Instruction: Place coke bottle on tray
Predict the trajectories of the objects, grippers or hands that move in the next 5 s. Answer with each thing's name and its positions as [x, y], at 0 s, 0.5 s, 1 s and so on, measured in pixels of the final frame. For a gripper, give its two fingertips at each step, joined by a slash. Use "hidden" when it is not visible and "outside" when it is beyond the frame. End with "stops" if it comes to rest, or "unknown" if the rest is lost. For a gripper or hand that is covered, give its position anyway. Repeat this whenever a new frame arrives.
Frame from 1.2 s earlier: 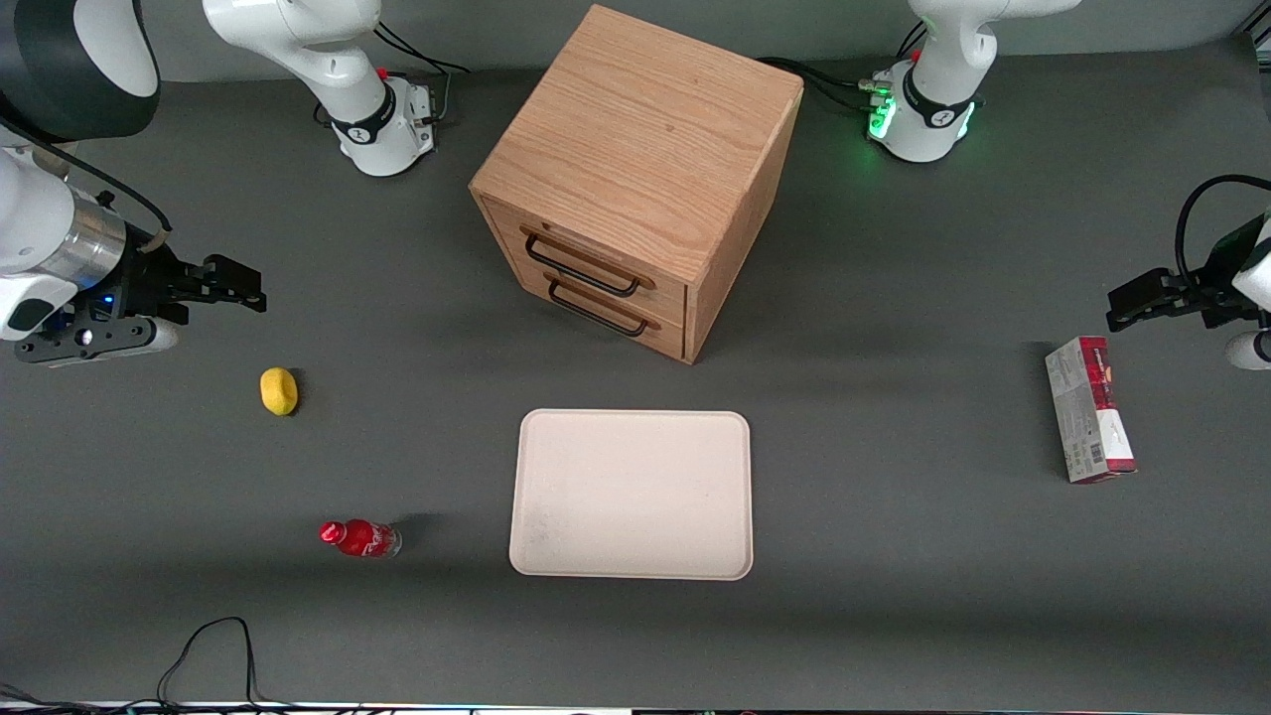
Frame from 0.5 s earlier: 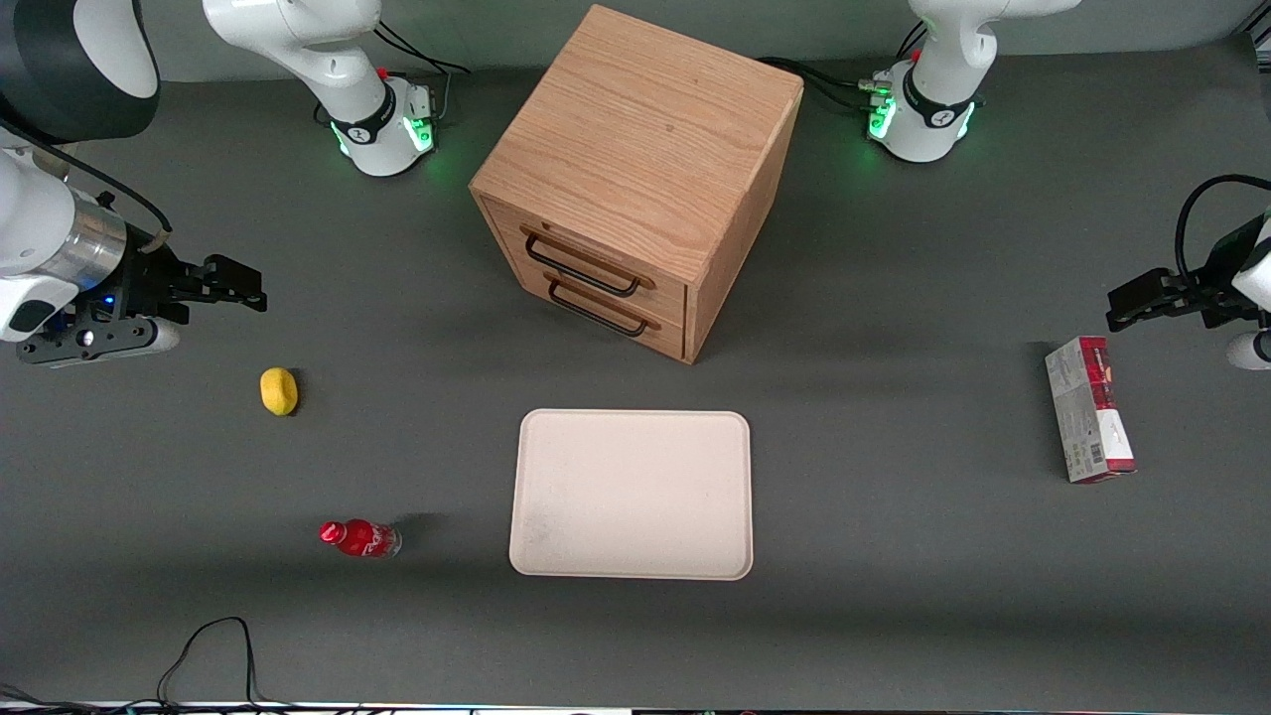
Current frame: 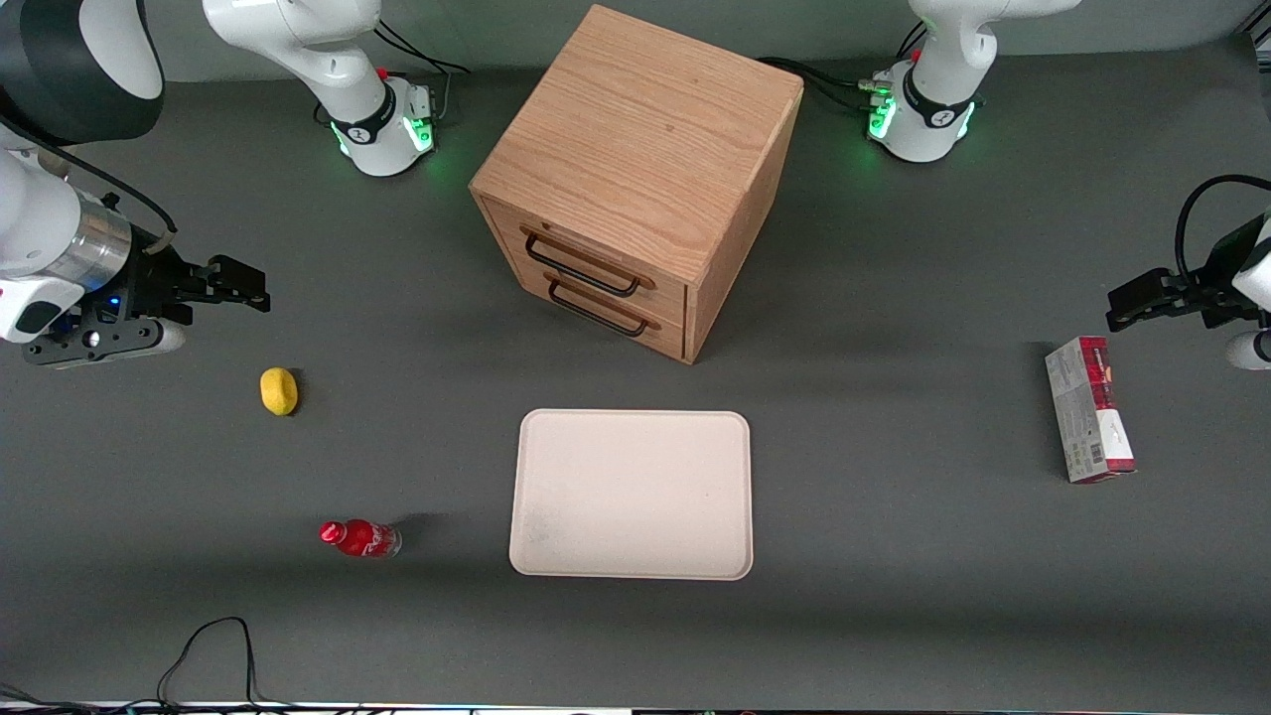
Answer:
red coke bottle: [361, 538] [361, 538] [361, 538] [361, 538] [361, 538] [361, 538] [361, 538] [361, 538] [361, 538] [362, 538] [346, 516]
gripper: [195, 317]/[266, 305] [192, 317]/[263, 305] [190, 318]/[261, 306] [174, 358]/[248, 346] [194, 454]/[267, 441] [199, 468]/[273, 455] [254, 506]/[322, 493] [292, 532]/[355, 521] [308, 537]/[368, 527] [319, 535]/[361, 528] [327, 535]/[347, 531]

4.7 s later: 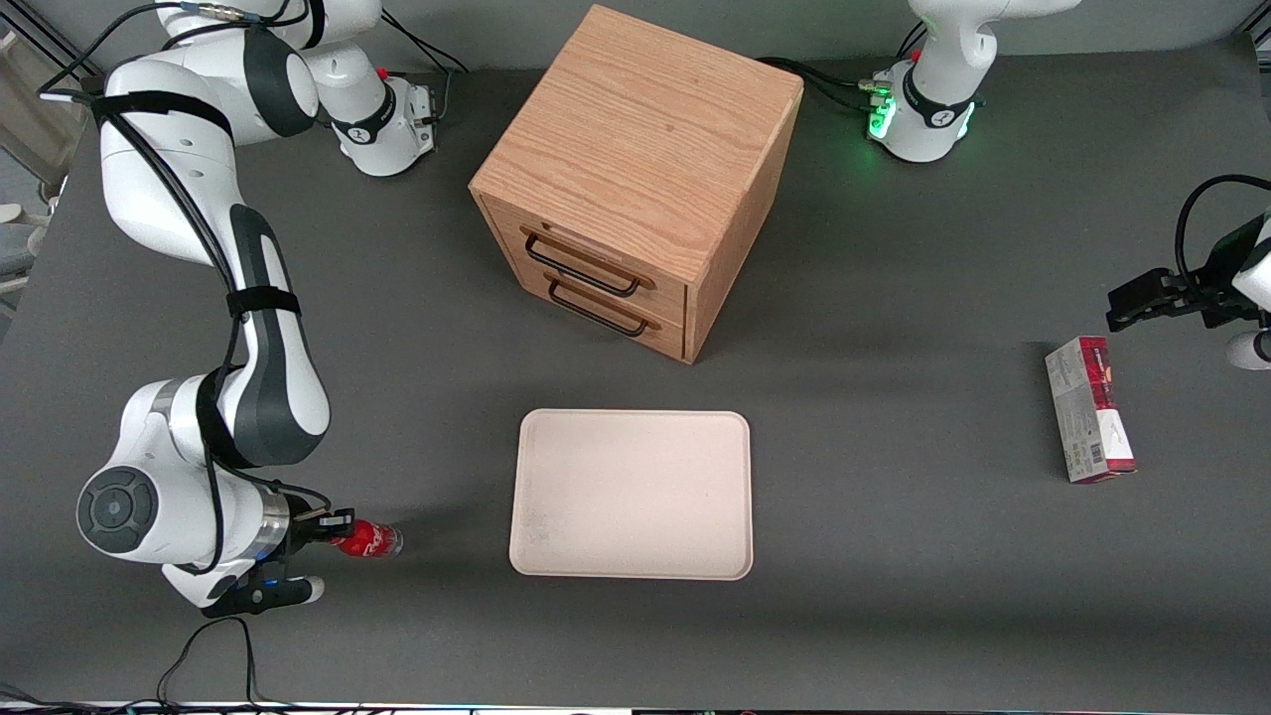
red coke bottle: [363, 538] [330, 496] [270, 425] [303, 412] [446, 464] [531, 511] [532, 521] stops
gripper: [330, 534]/[351, 531] [305, 511]/[327, 507] [204, 397]/[231, 393] [230, 384]/[256, 380] [416, 446]/[440, 444] [508, 494]/[529, 493] [513, 506]/[534, 506] [507, 509]/[530, 508] [483, 510]/[546, 508] [391, 489]/[460, 483] [224, 402]/[296, 393]

